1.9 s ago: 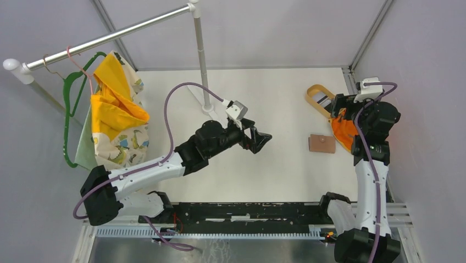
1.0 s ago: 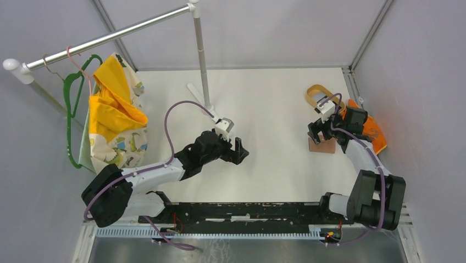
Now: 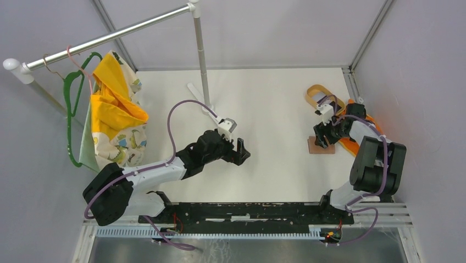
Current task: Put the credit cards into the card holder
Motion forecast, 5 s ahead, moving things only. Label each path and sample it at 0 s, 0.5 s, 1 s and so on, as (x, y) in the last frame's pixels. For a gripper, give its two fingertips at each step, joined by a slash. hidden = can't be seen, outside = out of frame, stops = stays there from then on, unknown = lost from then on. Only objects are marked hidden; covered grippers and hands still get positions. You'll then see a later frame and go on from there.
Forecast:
brown leather card holder: (322, 145) (290, 160) (283, 166) (281, 166) (271, 170) (267, 172) (267, 172) hidden hidden (267, 172) (263, 171)
robot's left gripper: (235, 146)/(249, 153) (238, 151)/(250, 157) (241, 160)/(249, 164) (251, 160)/(257, 163) (249, 164)/(255, 166) (254, 163)/(258, 164) (259, 167)/(264, 168) (260, 168)/(268, 171) (261, 168)/(264, 169) (251, 168)/(251, 168) (250, 165)/(250, 165)
robot's right gripper: (316, 143)/(325, 135) (284, 157)/(286, 151) (277, 165)/(277, 144) (290, 166)/(291, 152) (273, 170)/(272, 159) (276, 156)/(277, 151) (270, 166)/(271, 165) (269, 166)/(270, 165) (269, 166)/(269, 165) (269, 166)/(269, 165) (271, 166)/(271, 156)

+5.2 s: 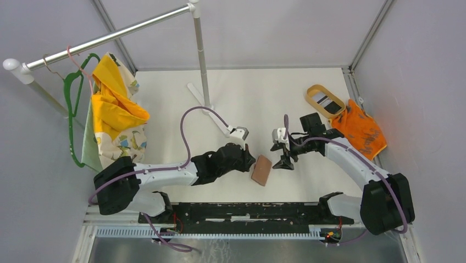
brown leather card holder: (261, 170) (264, 169) (268, 170) (269, 172) (270, 173) (271, 175) (267, 173) (263, 171) (261, 169) (259, 168) (264, 167)
robot's left gripper: (255, 159)/(255, 159) (263, 156)/(263, 156) (263, 156)/(263, 156) (260, 154)/(260, 154) (261, 157)/(261, 157) (266, 159)/(266, 159) (258, 152)/(258, 152) (245, 151)/(245, 151) (243, 152)/(243, 152) (245, 152)/(245, 152) (252, 152)/(252, 152)
robot's right gripper: (273, 167)/(270, 151) (276, 180)/(271, 159) (278, 181)/(271, 161) (277, 179)/(273, 169) (278, 181)/(272, 169) (278, 180)/(272, 165) (278, 179)/(273, 165) (275, 177)/(271, 167) (273, 176)/(270, 165) (272, 175)/(268, 165) (269, 169)/(268, 163)

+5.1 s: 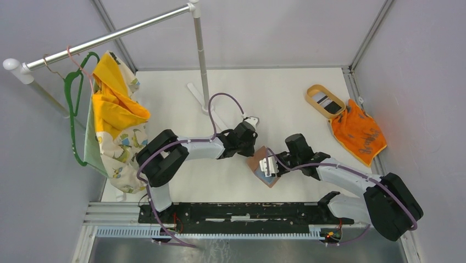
robot's left gripper: (254, 152)/(254, 152) (254, 151)/(259, 153) (238, 143)/(249, 146) (250, 157)/(253, 159) (248, 160)/(249, 161) (250, 160)/(251, 161) (251, 160)/(252, 160) (250, 163)/(255, 165) (247, 166)/(257, 171) (239, 159)/(250, 163) (244, 168)/(246, 168)
robot's right gripper: (269, 168)/(267, 162) (268, 161)/(268, 154) (267, 159)/(268, 150) (265, 160)/(267, 153) (268, 159)/(270, 153) (270, 161)/(275, 151) (268, 161)/(270, 156) (265, 165)/(267, 159) (261, 166)/(261, 159) (258, 170)/(257, 164) (258, 162)/(258, 160)

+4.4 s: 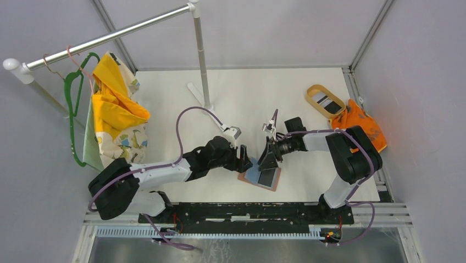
oval tan tray with cards: (325, 101) (325, 101) (325, 101) (325, 101) (325, 101) (323, 104) (311, 112) (283, 134) stops
robot's left gripper: (239, 160)/(251, 164) (245, 166)/(246, 167) (243, 169)/(244, 169) (236, 145)/(246, 149) (226, 153)/(238, 159) (227, 152)/(239, 158) (227, 153)/(239, 158) (227, 152)/(239, 158) (228, 151)/(241, 157) (238, 151)/(252, 156) (245, 149)/(258, 152)
robot's right gripper: (258, 169)/(258, 163) (257, 164)/(257, 162) (279, 133)/(288, 117) (300, 103)/(314, 91) (307, 109)/(320, 101) (312, 109)/(316, 106) (304, 119)/(305, 118) (284, 146)/(284, 145) (287, 144)/(285, 126) (279, 138)/(289, 129) (279, 130)/(294, 125)

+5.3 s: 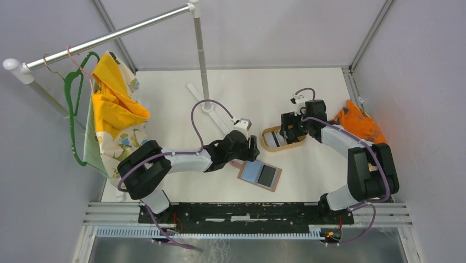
oval tan tray with cards: (283, 137) (282, 137) (282, 137) (281, 138) (281, 138) (278, 138) (275, 137) stops
robot's right gripper: (281, 133)/(297, 128) (280, 135)/(297, 133) (275, 136)/(292, 134) (275, 136)/(291, 133) (271, 137)/(286, 135) (270, 136)/(282, 135) (270, 134)/(279, 134) (270, 133)/(276, 132) (270, 132)/(274, 132) (268, 135)/(271, 135) (268, 138)/(273, 138)

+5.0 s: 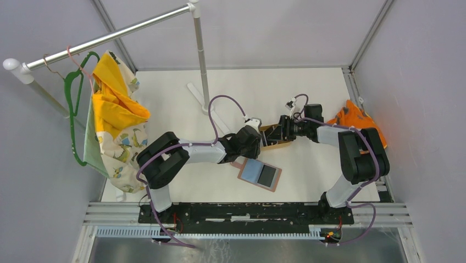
gold credit card with black stripe: hidden hidden hidden (279, 130) (284, 128) (283, 131) (276, 134) (274, 135) (272, 137) (268, 148) (266, 154)
robot's left gripper: (254, 150)/(259, 152) (254, 150)/(260, 151) (252, 145)/(260, 147) (247, 143)/(255, 146) (244, 144)/(252, 147) (245, 139)/(258, 145) (253, 145)/(262, 153) (271, 144)/(275, 149) (275, 148)/(275, 148) (264, 156)/(264, 156) (261, 163)/(261, 163)
robot's right gripper: (268, 138)/(273, 138) (266, 138)/(272, 138) (270, 135)/(274, 136) (275, 133)/(279, 133) (284, 131)/(284, 131) (285, 130)/(285, 130) (278, 134)/(278, 134) (273, 138)/(273, 138) (272, 142)/(273, 136) (274, 156)/(274, 142) (270, 157)/(269, 150)

